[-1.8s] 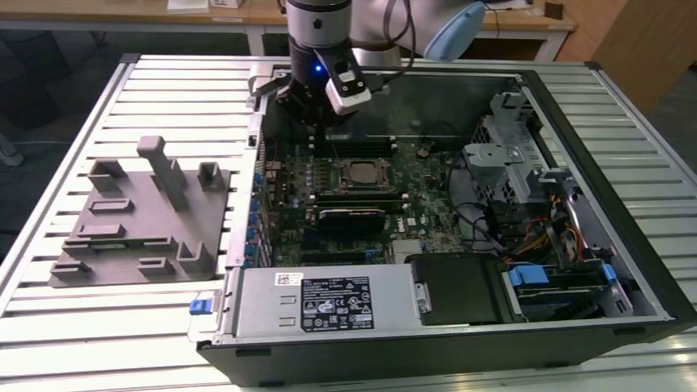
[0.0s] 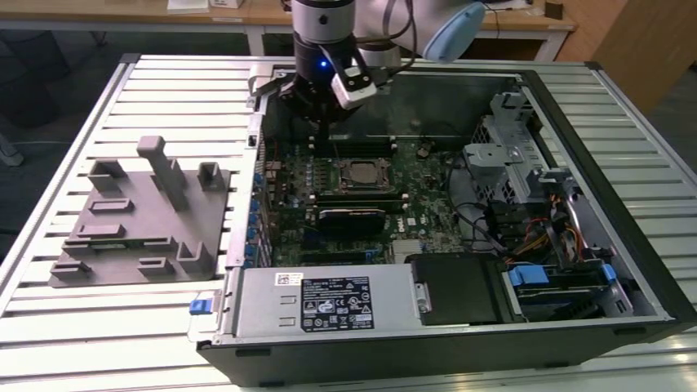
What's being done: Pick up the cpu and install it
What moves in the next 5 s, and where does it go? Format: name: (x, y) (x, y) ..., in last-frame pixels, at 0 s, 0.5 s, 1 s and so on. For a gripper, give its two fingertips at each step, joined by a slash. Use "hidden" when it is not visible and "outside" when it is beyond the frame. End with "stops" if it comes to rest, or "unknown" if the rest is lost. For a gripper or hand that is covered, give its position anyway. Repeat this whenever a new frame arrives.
metal CPU socket locking lever: (333, 146) (336, 145) (339, 144) (344, 144) (352, 147) (358, 150) stops
gripper: (324, 143)/(324, 143) (326, 143)/(326, 143) (332, 143)/(331, 143) (337, 143)/(337, 143) (345, 142)/(344, 142) (347, 142)/(347, 142) (347, 140)/(346, 140) (347, 142)/(347, 142) (349, 144)/(349, 144) stops

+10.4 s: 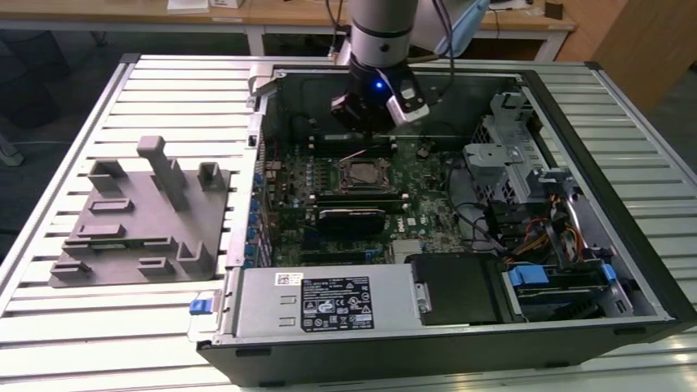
gripper: (365, 150)/(365, 150) (367, 151)/(367, 151) (368, 153)/(368, 153) (370, 155)/(369, 155) (370, 157)/(369, 157) (370, 159)/(369, 159) (370, 159)/(369, 159) (370, 161)/(370, 161) stops

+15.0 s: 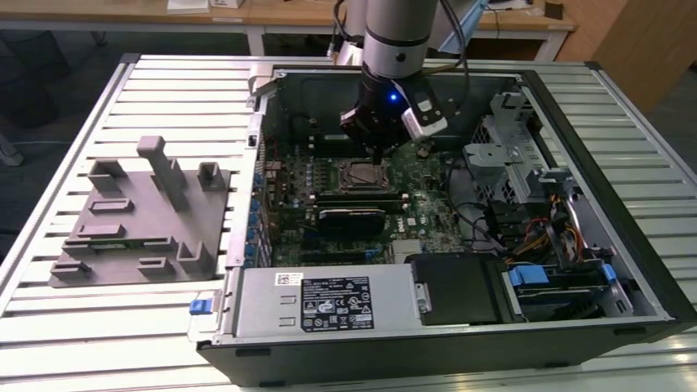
gripper: (376, 166)/(375, 166) (376, 167)/(375, 167) (377, 172)/(376, 172) (377, 170)/(377, 170) (378, 172)/(377, 172) (378, 174)/(378, 174) (378, 176)/(378, 176) (379, 179)/(378, 179) (377, 182)/(376, 182) (368, 183)/(368, 183) (361, 185)/(361, 185)

